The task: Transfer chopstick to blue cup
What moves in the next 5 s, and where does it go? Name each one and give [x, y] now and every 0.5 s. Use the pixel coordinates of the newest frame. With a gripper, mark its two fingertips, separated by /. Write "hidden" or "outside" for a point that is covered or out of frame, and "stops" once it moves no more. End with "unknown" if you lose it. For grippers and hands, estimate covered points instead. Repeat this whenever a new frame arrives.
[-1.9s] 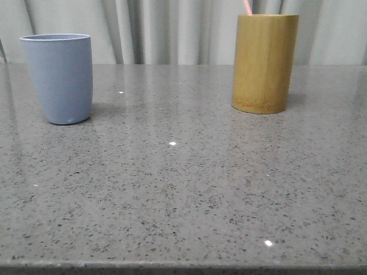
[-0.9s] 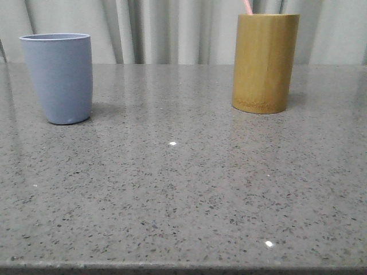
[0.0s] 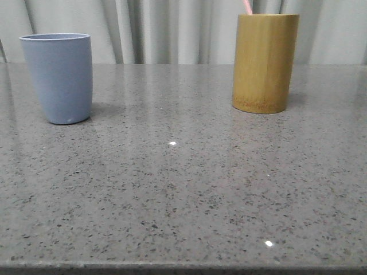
blue cup: [60, 78] [60, 78] [60, 78] [60, 78] [60, 78] [58, 77] [68, 60] [124, 60] [152, 66] [167, 71] [167, 71]
black left gripper: outside outside outside outside [18, 42]/[48, 36] [23, 62]/[37, 58] [30, 50]/[37, 47] [91, 53]/[98, 50] [125, 63]/[131, 60] [123, 53]/[154, 40] [115, 1]/[146, 0]

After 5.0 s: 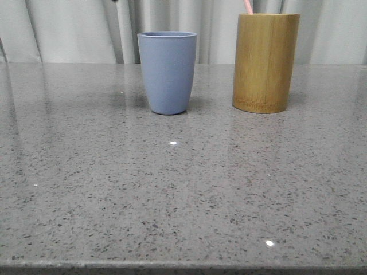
pink chopstick: [259, 39] [259, 39] [259, 39] [259, 39] [259, 39] [259, 39] [259, 33] [268, 10] hidden [177, 2] [166, 11]

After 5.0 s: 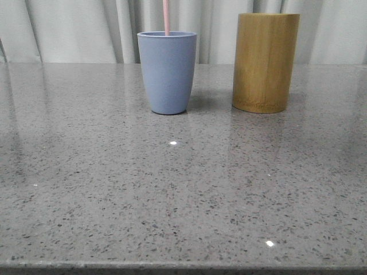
pink chopstick: [166, 11] [168, 28] [157, 37] [154, 39] stops

